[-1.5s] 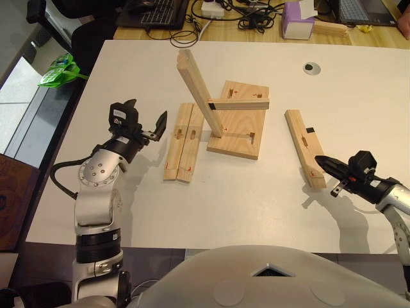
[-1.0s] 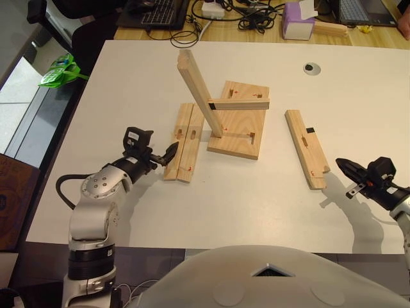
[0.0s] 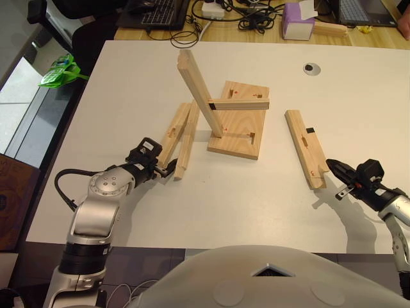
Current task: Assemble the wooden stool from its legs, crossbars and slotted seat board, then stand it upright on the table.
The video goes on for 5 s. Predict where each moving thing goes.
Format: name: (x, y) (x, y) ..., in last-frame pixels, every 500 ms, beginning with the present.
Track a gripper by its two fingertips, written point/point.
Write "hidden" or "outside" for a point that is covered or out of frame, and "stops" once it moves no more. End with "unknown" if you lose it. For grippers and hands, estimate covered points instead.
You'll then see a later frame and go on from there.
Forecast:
wooden stool leg marked 1: (171, 138) (141, 101) (112, 65) (101, 25) (167, 7) (184, 8) (182, 6) (196, 7) (206, 11) (211, 13) hidden
left gripper: (158, 155)/(177, 158) (133, 126)/(154, 127) (107, 97)/(131, 96) (93, 49)/(126, 47) (143, 0)/(188, 6) (160, 0)/(204, 4) (160, 0)/(205, 0) (173, 0)/(217, 3) (185, 1)/(223, 19) (191, 2)/(224, 28) (143, 0)/(206, 6)
right gripper: (326, 161)/(329, 159) (338, 134)/(341, 131) (349, 106)/(353, 103) (358, 84)/(363, 81) outside outside outside outside outside outside outside

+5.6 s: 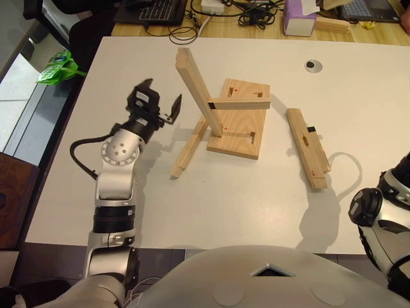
slotted wooden seat board: (238, 119) (238, 119) (238, 119) (238, 119) (242, 119) (244, 119) (244, 119) (249, 119) stops
wooden stool leg: (201, 94) (201, 94) (201, 94) (201, 94) (210, 99) (223, 105) (227, 107) (241, 107) (243, 107) stops
wooden crossbar with black tape: (239, 104) (239, 104) (239, 104) (239, 104) (248, 103) (258, 102) (261, 101) (272, 98) stops
wooden stool leg marked 1: (340, 1) (351, 35) (352, 68) (341, 84) (325, 98) (318, 99) (315, 89) (317, 87) (311, 85) (306, 82) (305, 81)
wooden stool leg marked 2: (192, 142) (192, 142) (194, 142) (190, 140) (195, 136) (200, 135) stops
left gripper: (152, 79)/(181, 94) (171, 106)/(192, 127) (193, 133)/(211, 153) (205, 139)/(224, 157) (214, 143)/(232, 161) (217, 144)/(236, 161) (217, 139)/(236, 156) (217, 139)/(236, 155) (217, 138)/(236, 154) (218, 137)/(237, 153) (214, 110)/(236, 129)
right gripper: outside outside (393, 51)/(400, 56) (377, 56)/(384, 61) (351, 72)/(358, 77) (339, 73)/(346, 77) (329, 62)/(337, 65) (329, 60)/(338, 64) (320, 59)/(331, 62) (311, 56)/(324, 57) (308, 55)/(323, 55)

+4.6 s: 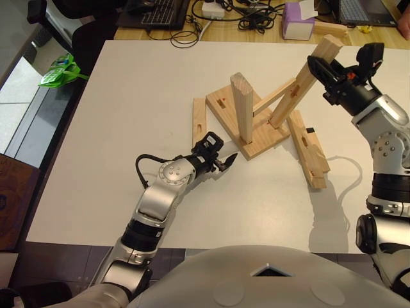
left gripper: (218, 137)/(238, 153) (214, 104)/(236, 123) (211, 79)/(235, 101) (216, 90)/(238, 111) (226, 91)/(247, 114) (232, 89)/(252, 110) (236, 87)/(255, 106) (240, 85)/(258, 101) (247, 86)/(264, 103) (246, 89)/(262, 107) (249, 86)/(265, 104)
right gripper: (309, 56)/(323, 56) (308, 54)/(323, 54) (308, 53)/(323, 53) (308, 54)/(323, 54) (308, 55)/(322, 55) (308, 54)/(323, 54) (308, 54)/(323, 54) (309, 53)/(324, 53) (307, 51)/(323, 51) (306, 52)/(324, 51) (294, 66)/(317, 62)

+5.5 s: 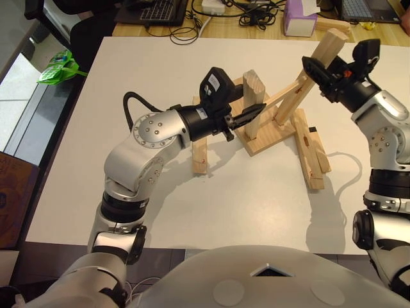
left gripper: (250, 86)/(266, 104) (251, 85)/(267, 102) (252, 84)/(268, 101) (252, 83)/(268, 100) (253, 82)/(269, 99) stops
right gripper: (303, 57)/(329, 52) (365, 0)/(381, 0) (320, 8)/(334, 3) (320, 7)/(333, 2) (319, 6)/(332, 1) (318, 5)/(332, 0) outside outside (263, 59)/(279, 53) (266, 49)/(281, 43) (267, 41)/(284, 34)

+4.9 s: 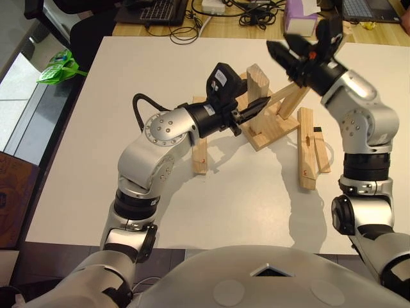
slotted wooden seat board: (258, 110) (258, 110) (258, 110) (258, 110) (258, 110) (257, 110) (254, 110) (258, 109) (258, 109) (263, 108) (277, 118)
wooden stool leg: (257, 99) (257, 99) (257, 98) (258, 98) (258, 98) (262, 100) (281, 104) (306, 96) (306, 96) (320, 86) (335, 62)
wooden crossbar with black tape: (284, 92) (284, 92) (283, 92) (283, 92) (283, 92) (285, 92) (293, 86) (303, 78) (303, 78) (306, 70) (302, 62)
wooden stool leg marked 1: (313, 71) (314, 70) (314, 70) (315, 70) (315, 70) (314, 69) (309, 61) (306, 49) (306, 49) (301, 39) (276, 42)
left gripper: (254, 80)/(271, 97) (255, 80)/(271, 96) (255, 79)/(271, 96) (254, 80)/(271, 96) (252, 81)/(271, 99) (253, 89)/(280, 108) (274, 106)/(302, 127) (285, 99)/(307, 118) (251, 103)/(281, 127) (236, 91)/(269, 111) (230, 87)/(263, 103)
right gripper: (267, 41)/(284, 34) outside outside outside (400, 46)/(409, 50) (364, 92)/(381, 98) (382, 80)/(402, 87) (372, 90)/(390, 95) (297, 137)/(307, 127) (273, 106)/(288, 100) (308, 73)/(328, 72)

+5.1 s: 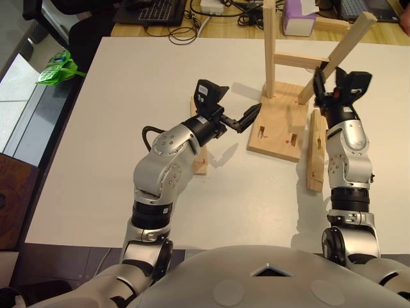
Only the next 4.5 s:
wooden crossbar with black tape: hidden (336, 153) (335, 153) (334, 151) (332, 148) (333, 147) (336, 146) (336, 105) (331, 3) hidden
left gripper: (229, 87)/(261, 103) (227, 105)/(256, 126) (214, 107)/(244, 124) (211, 106)/(243, 122) (212, 103)/(244, 119) (213, 101)/(245, 116) (214, 98)/(247, 113) (225, 76)/(261, 87) (250, 25)/(294, 25) (259, 2)/(309, 0)
right gripper: (318, 67)/(338, 67) (283, 120)/(297, 105) (331, 169)/(354, 161) (334, 169)/(352, 163) (327, 156)/(335, 150) (324, 145)/(327, 140) (327, 138)/(332, 133) (329, 133)/(335, 130) outside outside

